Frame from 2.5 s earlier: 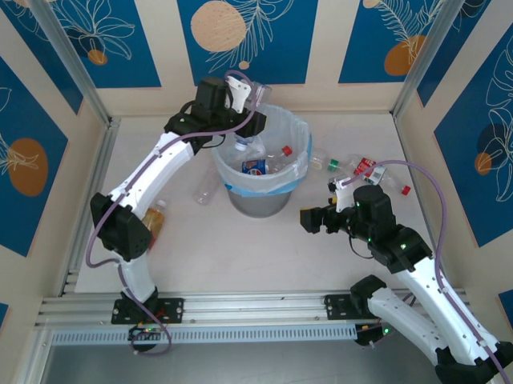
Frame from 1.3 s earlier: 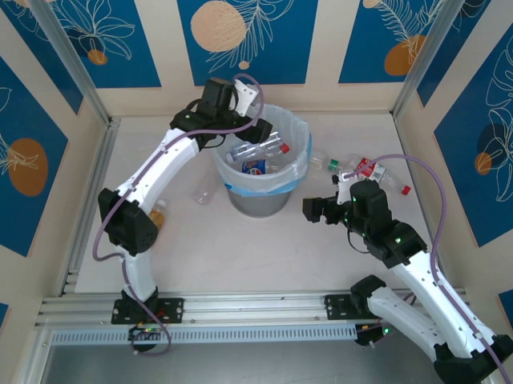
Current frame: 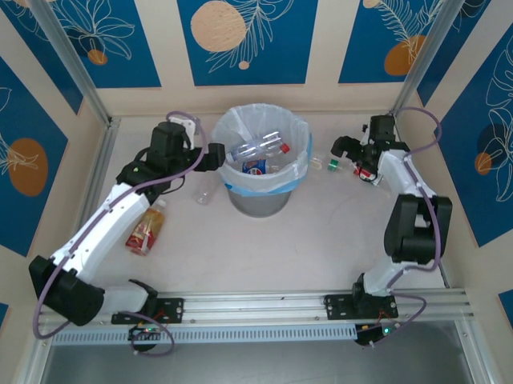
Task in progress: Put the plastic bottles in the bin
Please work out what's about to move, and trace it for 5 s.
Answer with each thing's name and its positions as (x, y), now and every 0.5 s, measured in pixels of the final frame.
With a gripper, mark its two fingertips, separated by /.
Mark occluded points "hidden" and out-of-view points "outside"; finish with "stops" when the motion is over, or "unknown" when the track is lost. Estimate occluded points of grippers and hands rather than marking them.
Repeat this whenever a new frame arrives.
clear bottle with green neck band: (313, 160) (313, 160) (313, 161) (314, 161) (315, 159) (317, 157) (320, 158) (324, 171) (329, 188) (330, 183) (321, 149)
robot's left gripper: (190, 148)/(219, 149) (171, 160)/(201, 156) (167, 161)/(197, 157) (168, 162)/(198, 158) (169, 162)/(199, 158) (171, 164)/(201, 159) (171, 164)/(200, 159) (171, 164)/(200, 159) (172, 166)/(201, 161) (172, 168)/(200, 161) (157, 175)/(185, 163)
robot's right gripper: (338, 150)/(362, 162) (318, 141)/(337, 149) (312, 153)/(328, 163) (307, 169)/(326, 176) (308, 173)/(331, 181) (313, 149)/(333, 164) (314, 158)/(333, 171) (316, 171)/(332, 177) (319, 198)/(336, 203) (325, 184)/(342, 190) (330, 153)/(348, 160)

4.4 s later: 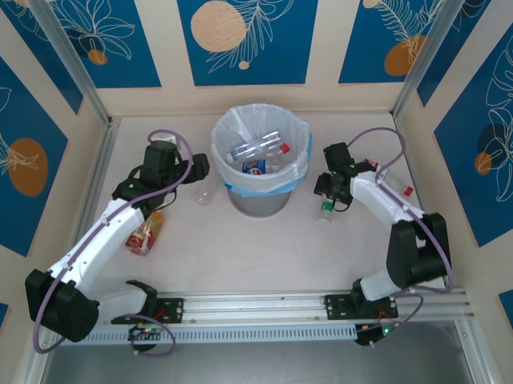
clear bottle with green neck band: (332, 190) (323, 156) (314, 122) (298, 114) (275, 122) (258, 146) (255, 163) stops
bottle with gold and red label: (147, 229) (147, 229) (147, 229) (147, 229) (147, 229) (147, 229) (147, 229) (147, 229) (147, 229) (157, 230) (161, 229)
robot's left gripper: (172, 167)/(201, 160) (160, 174)/(188, 163) (156, 176)/(182, 162) (157, 176)/(184, 163) (157, 176)/(184, 164) (155, 177)/(183, 165) (146, 180)/(173, 166) (121, 204)/(142, 183) (129, 218)/(145, 195) (143, 228)/(162, 206) (149, 239)/(175, 224)
robot's right gripper: (323, 190)/(340, 196) (329, 162)/(347, 169) (316, 121)/(333, 126) (266, 110)/(283, 110) (254, 121)/(273, 119) (250, 128)/(273, 122) (256, 136)/(282, 128) (268, 145)/(293, 136) (275, 153)/(301, 146) (273, 150)/(298, 143) (270, 144)/(295, 137)

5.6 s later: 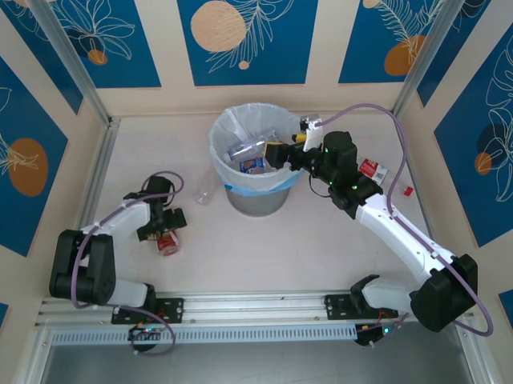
bottle with gold and red label: (165, 229) (168, 227) (170, 225) (176, 198) (184, 164) (193, 130) (210, 111) (236, 118) (242, 132) (248, 147) (253, 158)
robot's left gripper: (151, 234)/(178, 225) (159, 233)/(180, 227) (162, 229)/(179, 224) (169, 200)/(185, 195) (171, 172)/(188, 167) (177, 132)/(194, 127) (214, 105)/(231, 105) (240, 117)/(256, 121) (248, 123)/(265, 132) (248, 119)/(269, 131) (249, 117)/(273, 132)
robot's right gripper: (268, 144)/(293, 137) (275, 144)/(301, 137) (303, 154)/(332, 158) (318, 175)/(347, 183) (318, 180)/(345, 188) (316, 183)/(343, 192) (315, 182)/(342, 191) stops

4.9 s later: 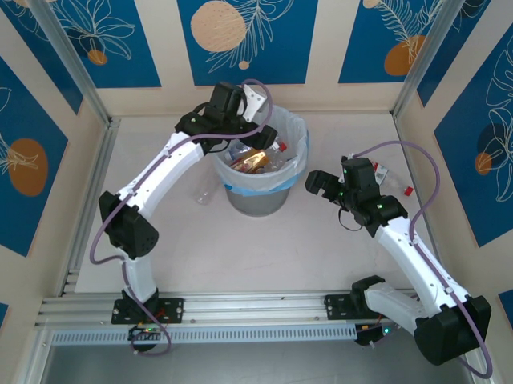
clear bottle with red label and red cap: (381, 174) (381, 174) (380, 175) (378, 176) (378, 175) (375, 181) (371, 187) (368, 193) (357, 202) (348, 206) (347, 208)
robot's left gripper: (248, 119)/(272, 135) (243, 113)/(270, 128) (201, 125)/(233, 131) (166, 148)/(198, 141) (159, 160)/(190, 150) (157, 163)/(187, 152) (156, 167)/(185, 155) (155, 170)/(185, 159) stops
robot's right gripper: (312, 179)/(339, 189) (316, 177)/(342, 188) (337, 167)/(362, 181) (355, 165)/(379, 178) (364, 151)/(388, 160) (362, 153)/(384, 164) (356, 162)/(376, 175) (351, 165)/(372, 179) (347, 178)/(369, 193) (327, 188)/(349, 203) (321, 205)/(349, 202)

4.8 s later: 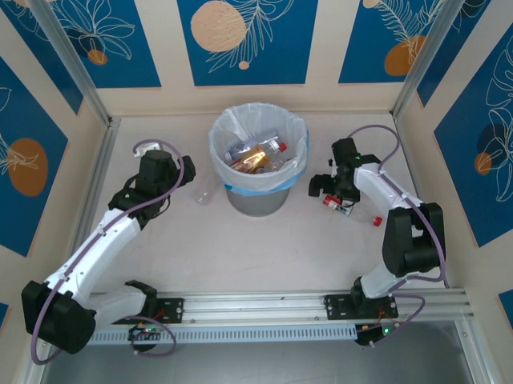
clear bottle with red label and red cap: (346, 206) (347, 210) (354, 201) (353, 210) (348, 202) (343, 194) (335, 171) (312, 128) (284, 113) (271, 129) (273, 138)
robot's left gripper: (155, 174)/(184, 163) (156, 174)/(184, 163) (155, 176)/(183, 165) (155, 178)/(183, 167) (155, 178)/(183, 166) (157, 179)/(185, 168) (161, 179)/(188, 168) (162, 178)/(189, 166) (167, 178)/(194, 167) (168, 178)/(195, 167) (174, 173)/(200, 163)
robot's right gripper: (316, 193)/(344, 197) (322, 206)/(350, 200) (339, 191)/(367, 193) (332, 203)/(359, 207) (333, 206)/(353, 211) (335, 191)/(355, 196) (326, 158)/(346, 162) (298, 105)/(320, 105) (265, 91)/(285, 89) (252, 123)/(272, 113) (248, 127)/(275, 112)

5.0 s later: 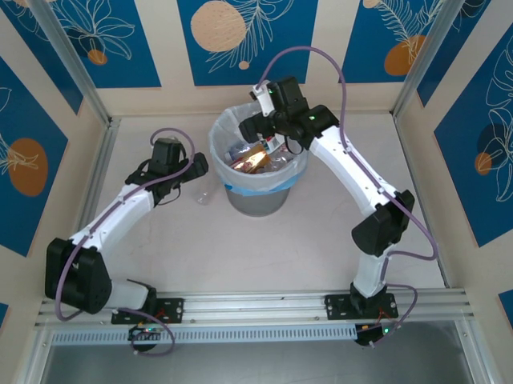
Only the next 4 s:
clear bottle with white cap: (252, 146) (253, 146) (253, 146) (255, 147) hidden hidden hidden (261, 150) (261, 150)
clear bottle with red label and red cap: (273, 138) (277, 140) (273, 139) (273, 155) (261, 166) (256, 166) stops
robot's left gripper: (174, 173)/(200, 163) (187, 165)/(211, 155) (187, 165)/(212, 155) (189, 165)/(214, 155) (189, 165)/(214, 155) (189, 166)/(214, 157) (187, 169)/(213, 169) (193, 176)/(218, 180) (197, 177)/(220, 181)
robot's right gripper: (247, 127)/(274, 112) (268, 118)/(296, 112) (244, 131)/(267, 126) (236, 131)/(259, 122) (218, 155)/(239, 148) (212, 144)/(236, 134) (274, 136)/(302, 132) (302, 137)/(330, 142) (305, 137)/(333, 143)

